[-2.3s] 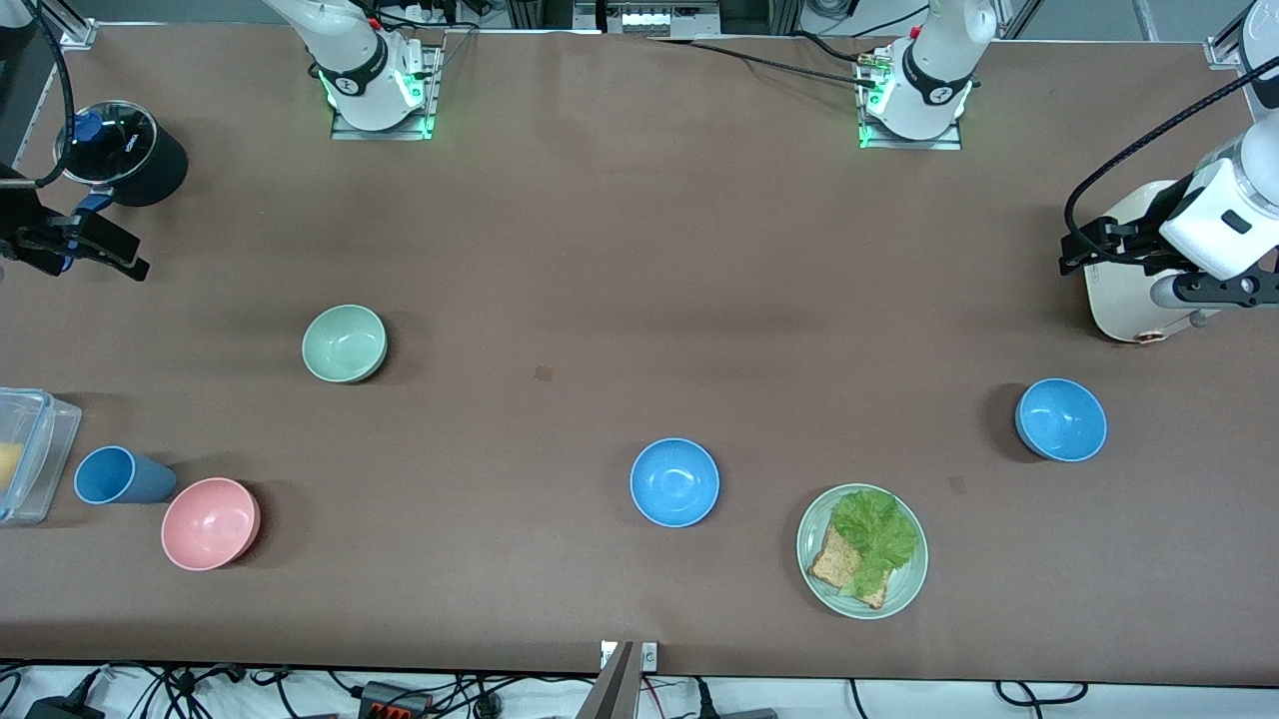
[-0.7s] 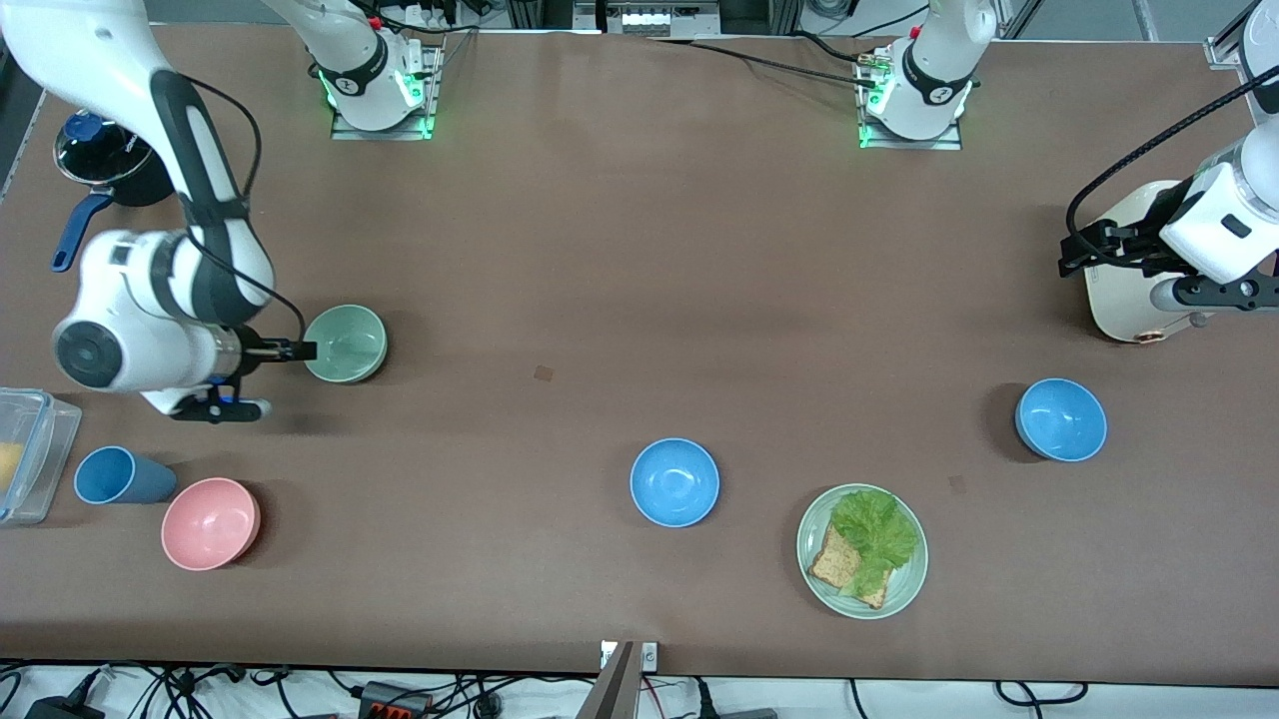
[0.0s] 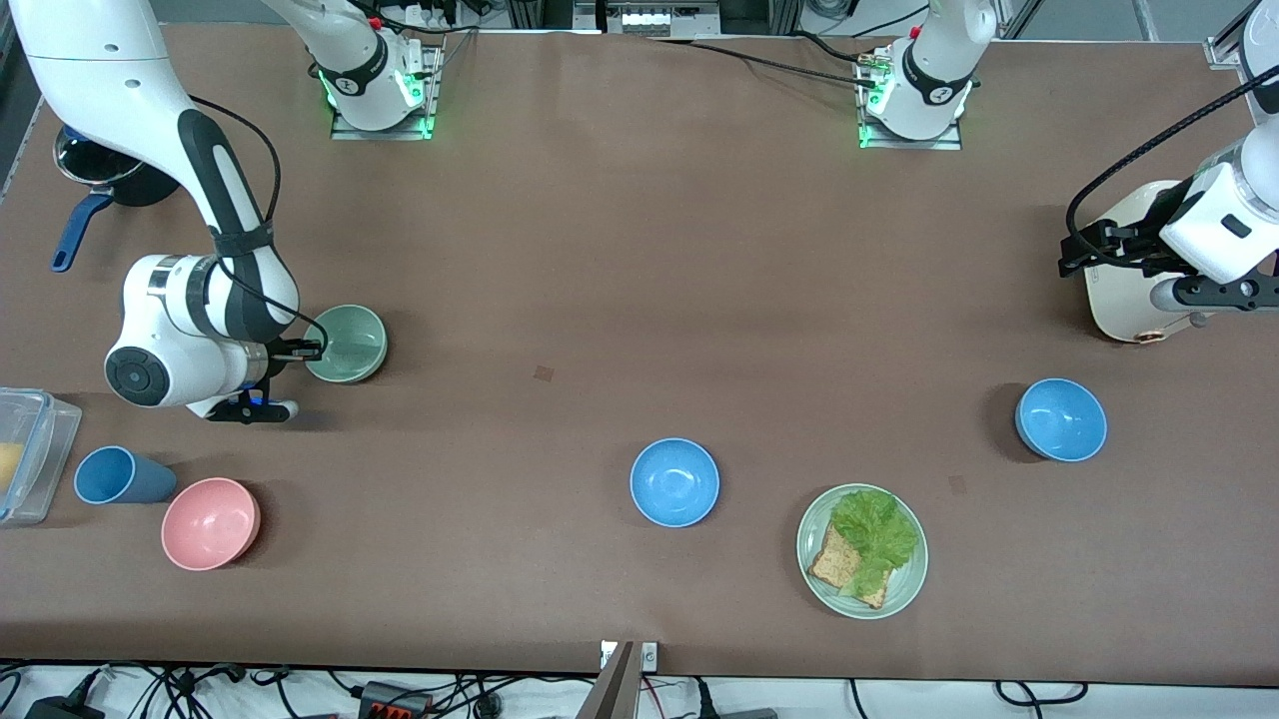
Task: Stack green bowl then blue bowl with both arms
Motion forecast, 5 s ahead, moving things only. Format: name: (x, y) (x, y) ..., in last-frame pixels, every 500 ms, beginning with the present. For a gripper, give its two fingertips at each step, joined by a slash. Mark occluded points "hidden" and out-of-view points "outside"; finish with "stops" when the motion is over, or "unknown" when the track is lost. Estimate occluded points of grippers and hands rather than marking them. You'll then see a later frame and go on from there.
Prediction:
green bowl: (344, 344) (437, 328) (530, 312) (622, 296) (631, 294) stops
blue bowl: (1061, 419) (1061, 419) (1061, 419) (1061, 419) (1061, 419) (1061, 419) (1061, 419) (1057, 416) (1036, 400) (994, 363) (919, 296)
robot's left gripper: (1063, 270)/(1139, 271) (1063, 270)/(1139, 271) (1064, 270)/(1141, 271) (1090, 296)/(1163, 292) (1085, 367)/(1148, 360) (1091, 402)/(1147, 399) (1073, 410)/(1116, 408) (1076, 413)/(1093, 414) (1076, 405)/(1079, 406) (1025, 375)/(1028, 375) (967, 281)/(971, 281)
robot's right gripper: (297, 344)/(315, 344) (353, 354)/(356, 354) (532, 315)/(535, 314) (584, 298)/(586, 298) (589, 298)/(607, 297) (492, 336)/(553, 339) (346, 377)/(410, 387) (181, 387)/(246, 401) (45, 345)/(125, 344) (37, 318)/(119, 317) (64, 281)/(144, 279)

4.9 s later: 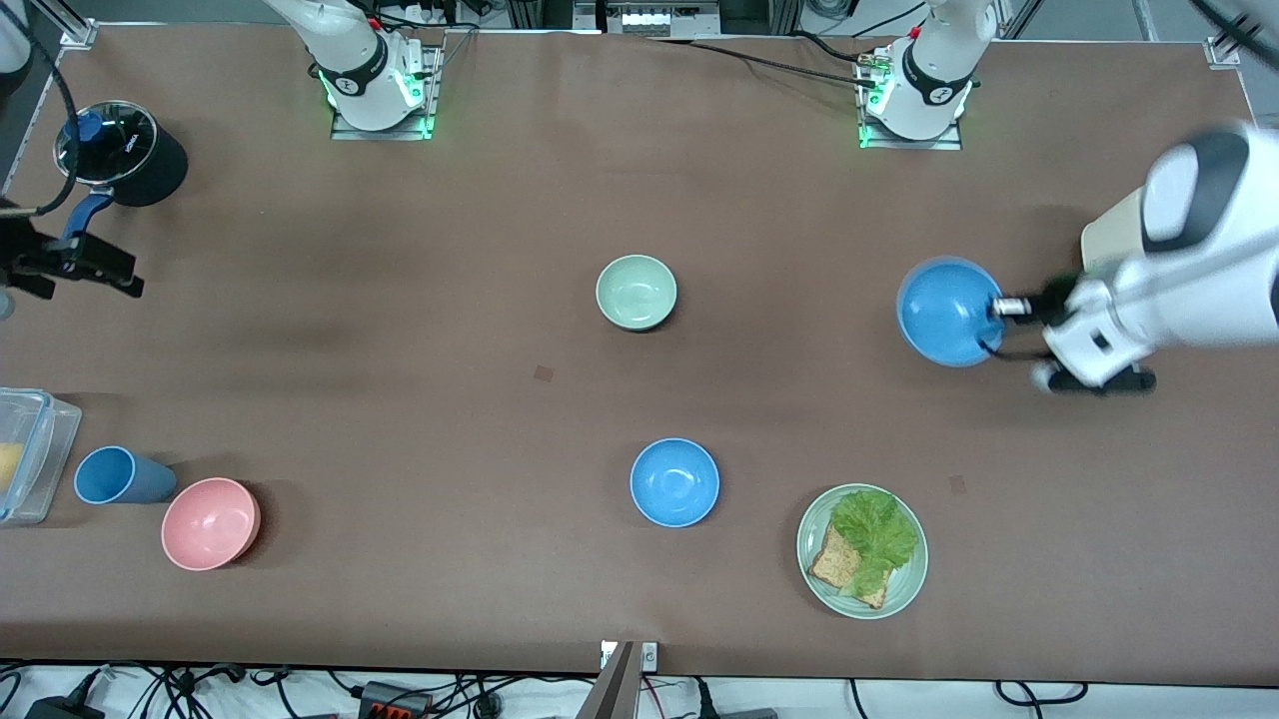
blue bowl: (951, 312) (826, 253) (749, 281) (684, 291) (643, 284) stops
robot's left gripper: (990, 315)/(993, 315) (869, 242)/(872, 242) (759, 261)/(761, 259) (707, 276)/(709, 275) (660, 257)/(662, 255) (667, 266)/(669, 265) (662, 265)/(664, 264) (663, 269)/(665, 267) (658, 265)/(661, 263) (659, 275)/(669, 268) (685, 284)/(696, 277)
robot's right gripper: (55, 291)/(136, 290) (84, 260)/(160, 264) (62, 257)/(141, 261) (65, 267)/(144, 269) (66, 261)/(145, 263) (67, 257)/(146, 260) (67, 257)/(146, 260) (67, 257)/(146, 260) (75, 258)/(153, 260) stops

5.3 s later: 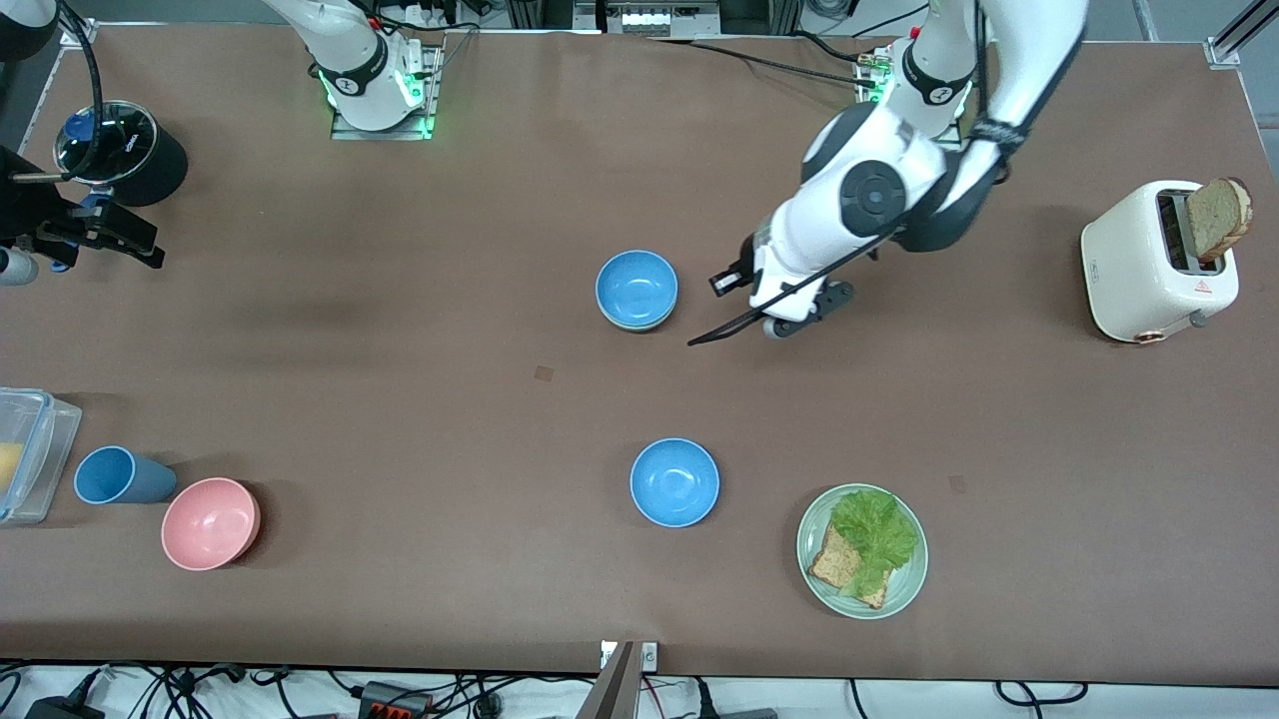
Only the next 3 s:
robot's left gripper: (720, 284)/(733, 277) (815, 297)/(842, 289) (908, 301)/(970, 292) (1082, 296)/(1151, 294) (1062, 282)/(1141, 288) stops

